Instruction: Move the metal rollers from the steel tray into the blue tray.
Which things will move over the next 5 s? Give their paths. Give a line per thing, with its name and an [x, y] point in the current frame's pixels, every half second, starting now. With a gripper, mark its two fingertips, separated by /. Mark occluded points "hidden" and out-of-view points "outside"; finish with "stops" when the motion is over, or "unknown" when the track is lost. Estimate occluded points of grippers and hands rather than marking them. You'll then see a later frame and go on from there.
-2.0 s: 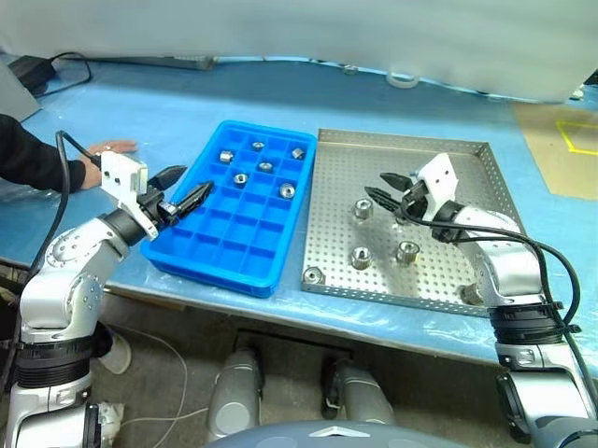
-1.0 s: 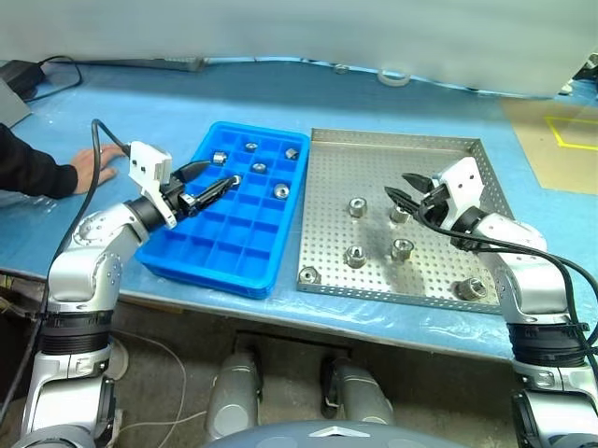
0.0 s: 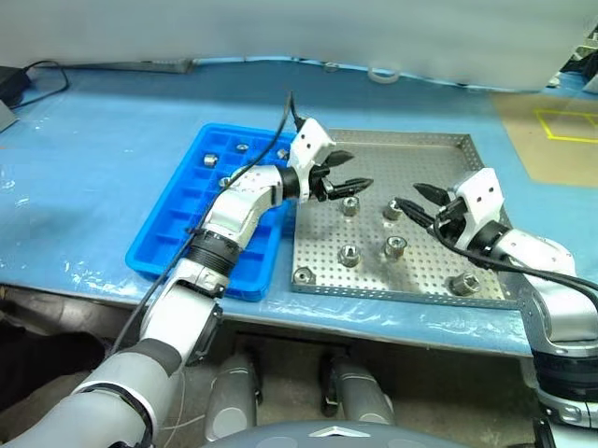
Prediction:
metal roller: [350, 206] [348, 206] [351, 206] [351, 206] [349, 205] [349, 176] [248, 151] [200, 188] [190, 194] [202, 187] [210, 186]
metal roller: [349, 256] [348, 255] [351, 255] [351, 256] [349, 256] [347, 255] [354, 257] [373, 263] stops
metal roller: [395, 246] [394, 246] [396, 247] [397, 247] [394, 245] [392, 245] [400, 248] hidden hidden [422, 261] [421, 260]
metal roller: [303, 276] [302, 276] [304, 276] [304, 277] [304, 278] [302, 278] [307, 278] [324, 279] stops
left gripper: [354, 155]/[373, 181] [349, 172]/[364, 195] [346, 194]/[357, 216] [347, 199]/[355, 218] [348, 201]/[356, 214] [344, 172]/[358, 185] [243, 150]/[259, 162] [194, 187]/[213, 196] [183, 193]/[204, 200] [195, 187]/[215, 192] [205, 178]/[228, 184]
right gripper: [413, 185]/[395, 199] [420, 194]/[401, 208] [420, 200]/[401, 213] [426, 203]/[406, 216] [433, 207]/[412, 218] [422, 188]/[402, 201] [339, 167]/[328, 187] [303, 181]/[296, 201] [292, 186]/[288, 207] [301, 185]/[296, 205] [311, 182]/[304, 201]

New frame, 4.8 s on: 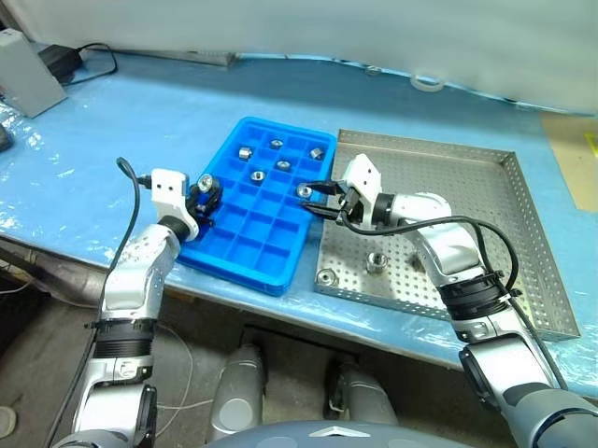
metal roller: [206, 183] [216, 191] hidden [182, 203] [186, 206] [191, 207] [193, 209] [185, 210] hidden [271, 185] [270, 185]
metal roller: [376, 262] [374, 261] [363, 259] [346, 254] [346, 257] [348, 259] [352, 257] [356, 227] [292, 210] [234, 214] [209, 222]
metal roller: [421, 260] [421, 259] [409, 252] [391, 244] [390, 245] [394, 247] [395, 247] [391, 245] [409, 253] hidden hidden
metal roller: [326, 277] [324, 277] [315, 276] [300, 275] [300, 278] [305, 279] [307, 280] [304, 281] [316, 281] [347, 287] [362, 291]
metal roller: hidden hidden [406, 217] [388, 208] [387, 209] [390, 211] [391, 212] [387, 208] hidden hidden hidden
metal roller: hidden hidden [479, 294] [460, 278] hidden hidden hidden hidden [485, 300] hidden hidden
left gripper: [199, 184]/[220, 189] [213, 170]/[240, 177] [314, 176]/[331, 201] [338, 227]/[347, 251] [351, 244]/[355, 273] [352, 242]/[355, 272] [352, 245]/[355, 267] [355, 217]/[363, 233] [287, 203]/[302, 215] [228, 210]/[246, 218] [201, 219]/[221, 226]
right gripper: [305, 185]/[300, 203] [320, 178]/[311, 198] [391, 180]/[375, 195] [421, 198]/[400, 211] [414, 222]/[395, 236] [413, 231]/[395, 245] [416, 230]/[397, 244] [410, 220]/[391, 236] [353, 192]/[340, 210] [305, 187]/[299, 206] [300, 199]/[297, 219]

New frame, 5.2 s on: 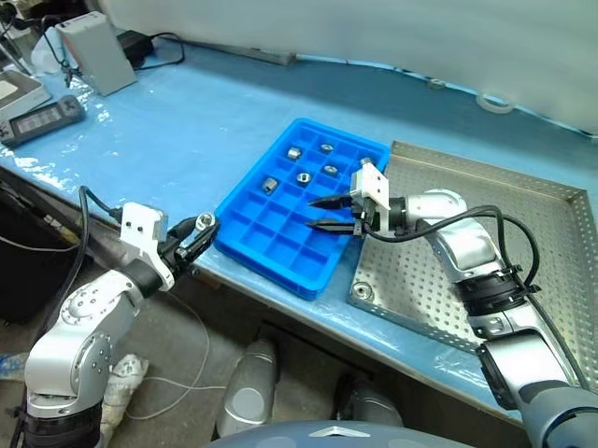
metal roller: [269, 185] [253, 187] [234, 191] [212, 198] [190, 204] [152, 223] [143, 230] [143, 230] [167, 216] hidden [240, 189]
metal roller: [206, 223] [205, 214] [197, 223] [182, 238] [167, 253] [134, 279] [126, 287] [126, 287] hidden hidden hidden
metal roller: hidden [444, 275] [431, 268] [412, 257] [393, 247] [365, 237] [358, 235] [358, 233] [309, 207] [254, 192] [221, 201]
metal roller: [362, 291] [348, 287] [335, 283] [320, 281] [304, 279] [280, 282] [276, 284] [276, 284] [291, 282] [317, 281] [340, 284]
metal roller: hidden hidden hidden hidden [386, 208] hidden hidden hidden hidden hidden [438, 233]
metal roller: hidden hidden hidden hidden [459, 279] [430, 259] [422, 256] [422, 256] [445, 270] [481, 296] hidden
left gripper: [198, 219]/[218, 226] [197, 210]/[216, 217] [233, 208]/[252, 219] [294, 202]/[311, 221] [354, 197]/[369, 224] [378, 225]/[393, 252] [367, 221]/[384, 247] [362, 225]/[376, 244] [314, 198]/[330, 213] [257, 182]/[275, 194] [223, 190]/[241, 197]
right gripper: [308, 203]/[305, 224] [309, 200]/[305, 220] [335, 205]/[329, 224] [379, 215]/[366, 232] [422, 226]/[403, 240] [454, 242]/[432, 254] [455, 238]/[432, 250] [451, 231]/[428, 244] [403, 200]/[385, 217] [346, 176]/[335, 197] [309, 186]/[305, 206]

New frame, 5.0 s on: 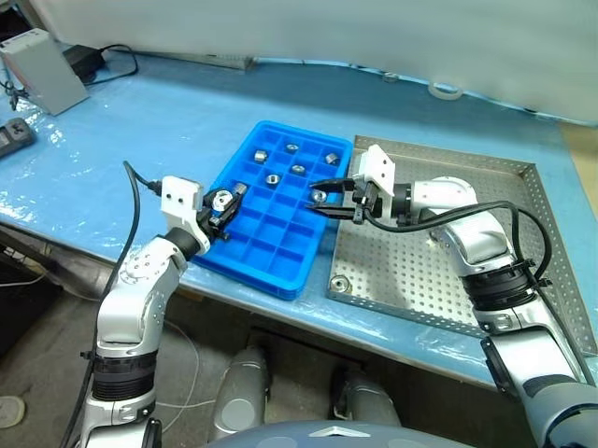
metal roller: [240, 189] [236, 189] [236, 189] hidden [227, 190] [227, 190] [227, 191] [224, 191] stops
metal roller: [221, 201] [234, 210] [240, 219] hidden hidden hidden hidden hidden hidden hidden hidden
metal roller: [340, 284] [336, 284] [335, 282] [329, 280] [328, 280] [328, 280] [329, 278] [327, 275] [325, 272] stops
metal roller: [438, 233] [435, 231] hidden [428, 224] [428, 224] [428, 224] [427, 224] [425, 223] stops
left gripper: [223, 190]/[241, 197] [235, 198]/[253, 206] [237, 192]/[266, 204] [271, 212]/[290, 241] [273, 221]/[290, 251] [267, 223]/[282, 253] [264, 225]/[279, 255] stops
right gripper: [309, 186]/[305, 206] [320, 190]/[318, 212] [332, 196]/[325, 216] [343, 236]/[341, 258] [340, 252]/[340, 273] [336, 266]/[340, 287] [331, 268]/[335, 288] [328, 259]/[331, 287] [326, 251]/[326, 286] [325, 256]/[324, 283] [328, 261]/[326, 284]

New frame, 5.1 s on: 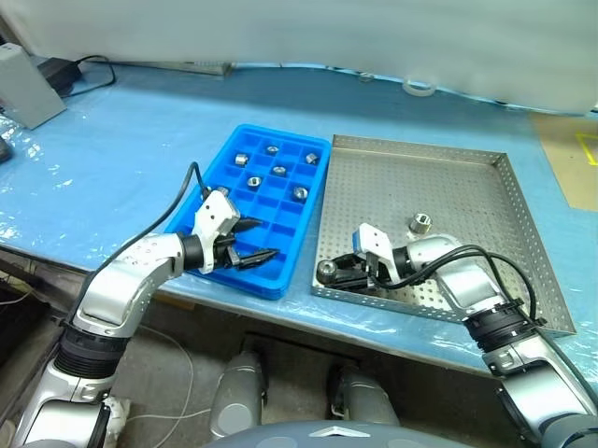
metal roller: [221, 193] [219, 193] [225, 191] [231, 189] [230, 189] [221, 191] [189, 202] [192, 202] [199, 199] [205, 196] [222, 191]
metal roller: [326, 271] [328, 227] [287, 204] [272, 191] [271, 196] [271, 205] hidden hidden hidden hidden [265, 204]
metal roller: [420, 223] hidden hidden [434, 228] [432, 227] [421, 225] [387, 211] [392, 211] [363, 206] [324, 200] [293, 210]
metal roller: hidden [486, 304] hidden [504, 317] [503, 316] hidden [461, 283] [462, 284] hidden hidden hidden
left gripper: [263, 221]/[279, 251] [229, 213]/[250, 240] [189, 208]/[216, 231] [185, 218]/[213, 238] [199, 213]/[226, 235] [235, 205]/[257, 229] [277, 202]/[292, 228] [278, 204]/[291, 231] [263, 207]/[279, 231] [245, 205]/[265, 229] [219, 210]/[243, 231]
right gripper: [329, 261]/[327, 284] [333, 218]/[330, 241] [293, 197]/[287, 218] [277, 185]/[271, 204] [283, 182]/[276, 204] [328, 174]/[316, 200] [403, 185]/[380, 204] [402, 195]/[379, 211] [365, 195]/[349, 213] [317, 190]/[310, 211] [283, 200]/[280, 224]

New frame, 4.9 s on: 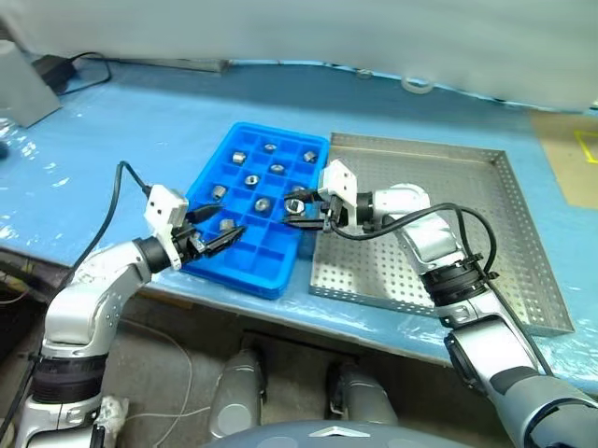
metal roller: [219, 191] [234, 189] [233, 189] hidden [198, 200] [192, 203] [195, 202] stops
metal roller: [193, 236] [206, 231] [206, 231] hidden hidden [169, 252] [171, 252] stops
metal roller: [227, 225] [241, 222] [240, 222] hidden hidden [203, 236] [206, 235] stops
metal roller: [263, 204] [277, 203] [276, 203] [262, 205] [245, 209] hidden [241, 211] stops
metal roller: [294, 207] [287, 223] [292, 238] [280, 237] hidden hidden hidden hidden hidden hidden hidden
metal roller: hidden [505, 317] hidden [487, 304] [468, 289] [461, 284] [465, 286] [473, 287] [483, 283] [491, 274] [483, 283]
left gripper: [222, 206]/[246, 228] [204, 224]/[231, 242] [211, 217]/[238, 237] [265, 203]/[283, 226] [329, 199]/[346, 225] [360, 206]/[377, 234] [349, 210]/[366, 236] [347, 211]/[365, 237] [346, 212]/[363, 238] stops
right gripper: [284, 196]/[280, 220] [278, 216]/[278, 237] [280, 205]/[278, 233] [389, 208]/[383, 240] [464, 240]/[451, 270] [469, 251]/[457, 280] [460, 255]/[446, 281] [472, 261]/[457, 288] [484, 262]/[469, 290] [493, 260]/[479, 286] [472, 271]/[469, 285]

